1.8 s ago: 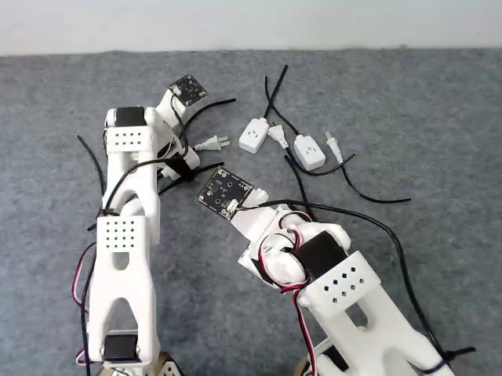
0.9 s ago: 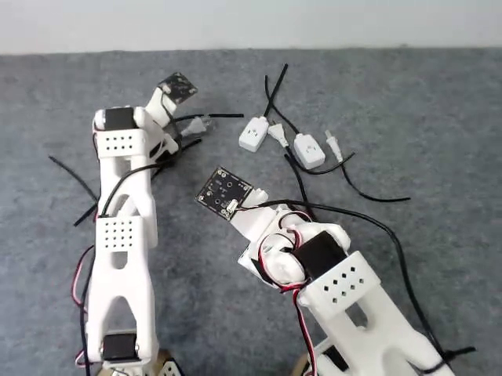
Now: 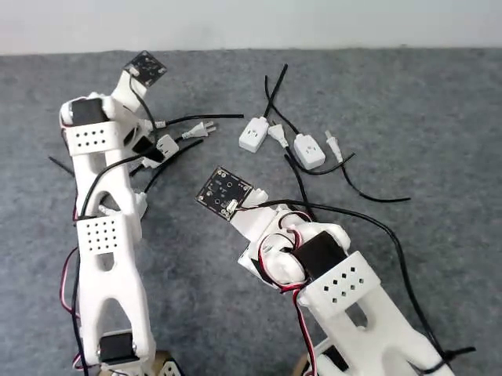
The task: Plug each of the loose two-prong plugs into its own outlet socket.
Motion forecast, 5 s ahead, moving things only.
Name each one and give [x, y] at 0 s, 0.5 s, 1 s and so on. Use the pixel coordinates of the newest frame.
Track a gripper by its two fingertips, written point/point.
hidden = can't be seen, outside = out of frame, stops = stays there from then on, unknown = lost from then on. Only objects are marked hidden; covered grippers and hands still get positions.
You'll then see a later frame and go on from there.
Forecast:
white two-prong plug with black cord: [151, 125] [151, 125] [151, 125] [149, 124] [147, 121] [146, 119] [144, 117] [143, 115] [142, 114] hidden hidden
white outlet socket with black cord: [160, 151] [160, 151] [160, 151] [159, 150] hidden hidden hidden hidden [126, 142] hidden hidden
left gripper: [122, 127]/[164, 160] [121, 126]/[164, 158] [123, 130]/[166, 159] [128, 136]/[164, 161] [127, 135]/[156, 157] [125, 134]/[151, 155] [123, 132]/[146, 152] [120, 132]/[140, 152] [121, 130]/[141, 150] [130, 124]/[151, 145] [139, 119]/[161, 139]
right gripper: [259, 255]/[285, 223] [258, 256]/[284, 221] [258, 257]/[284, 220] [259, 258]/[285, 221] [259, 258]/[285, 221] [259, 258]/[285, 221] [259, 258]/[285, 221] [259, 258]/[285, 221] [258, 256]/[285, 218] [256, 251]/[285, 212] [253, 246]/[285, 206]

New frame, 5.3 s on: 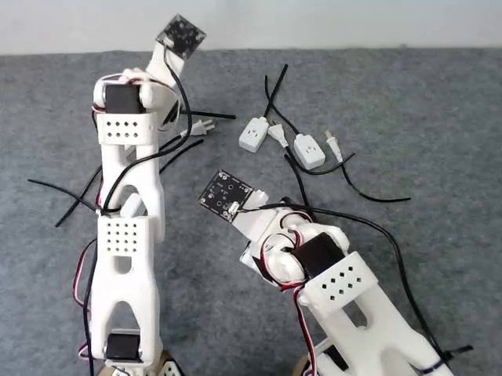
left gripper: [145, 116]/[167, 136] [137, 96]/[162, 110] [132, 119]/[161, 136] [152, 169]/[183, 190] [185, 193]/[222, 216] [189, 201]/[227, 230] [189, 204]/[227, 233] [189, 205]/[227, 234] [189, 206]/[227, 234] stops
right gripper: [252, 244]/[285, 202] [252, 244]/[285, 202] [252, 244]/[285, 202] [257, 243]/[290, 202] [285, 240]/[320, 205] [314, 247]/[350, 216] [319, 260]/[354, 230] [316, 260]/[352, 230] [313, 260]/[351, 230] [314, 260]/[349, 232] [315, 261]/[342, 237]

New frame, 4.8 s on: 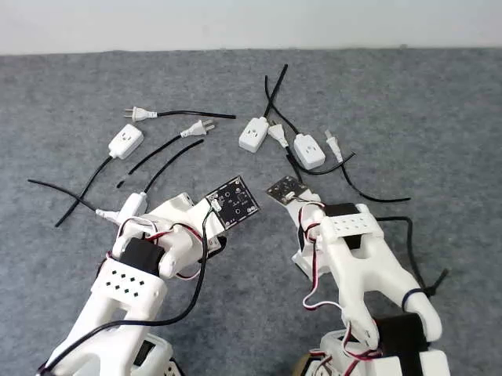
white outlet socket with black cord: [333, 242] [322, 251] [308, 255] [308, 250] stops
right gripper: [315, 260]/[348, 233] [315, 262]/[333, 242] [296, 269]/[315, 245] [300, 255]/[326, 230] [321, 223]/[346, 200] [330, 195]/[354, 173] [330, 171]/[353, 150] [329, 156]/[352, 137] [329, 158]/[348, 142] [330, 156]/[342, 146] [330, 155]/[341, 146]

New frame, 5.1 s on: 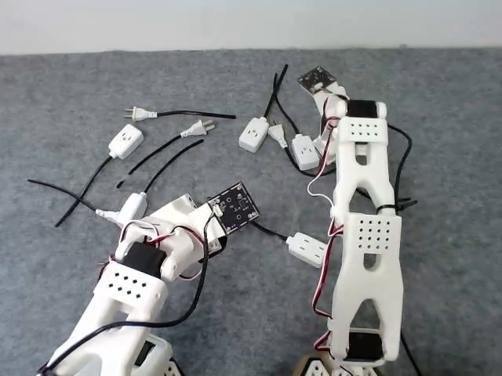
white two-prong plug with black cord: [336, 149] [345, 136] [347, 128] hidden hidden hidden hidden hidden hidden hidden hidden
left gripper: [189, 208]/[227, 237] [189, 208]/[228, 237] [198, 204]/[233, 235] [217, 195]/[245, 232] [233, 198]/[256, 237] [223, 209]/[246, 248] [224, 215]/[242, 257] [213, 225]/[237, 262] [205, 232]/[234, 268] [216, 233]/[241, 274] [227, 234]/[248, 280]
right gripper: [330, 155]/[340, 146] [340, 140]/[350, 132] [330, 146]/[341, 137] [300, 181]/[312, 171] [291, 235]/[302, 225] [281, 282]/[291, 270] [265, 309]/[275, 296] [262, 314]/[272, 301] [262, 313]/[272, 300] [261, 310]/[271, 297] [260, 308]/[270, 295]

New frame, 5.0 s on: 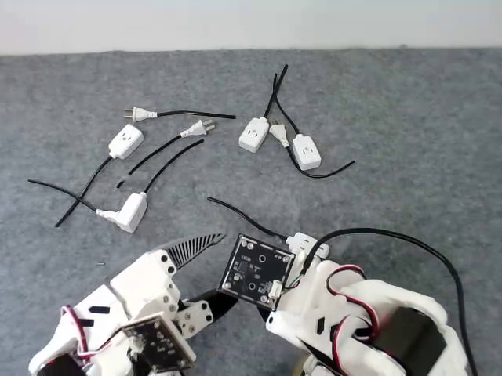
left gripper: [227, 234]/[248, 280] [225, 240]/[246, 286] [218, 238]/[240, 284] [227, 238]/[246, 288] [232, 237]/[249, 285] [227, 233]/[242, 277] [239, 248]/[257, 285] [231, 236]/[252, 273] [178, 209]/[214, 228] [135, 188]/[174, 199] [137, 190]/[175, 199]
right gripper: [260, 308]/[270, 295] [261, 314]/[271, 301] [261, 314]/[271, 301] [260, 316]/[270, 302] [259, 315]/[269, 302] [262, 316]/[272, 302] [255, 291]/[264, 275] [256, 292]/[266, 277] [274, 279]/[285, 266] [283, 257]/[295, 246] [307, 240]/[318, 232]

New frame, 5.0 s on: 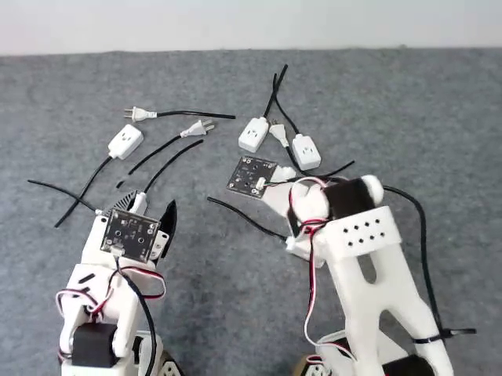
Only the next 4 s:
white two-prong plug with black cord: hidden hidden [347, 219] [340, 227] [339, 240] [337, 239] [340, 239] [340, 245] [340, 245]
right gripper: [307, 240]/[318, 232] [325, 219]/[338, 215] [340, 217]/[355, 217] [334, 224]/[347, 227] [333, 237]/[346, 240] [331, 237]/[344, 239] [334, 237]/[347, 238] [334, 244]/[347, 244] [334, 243]/[347, 244]

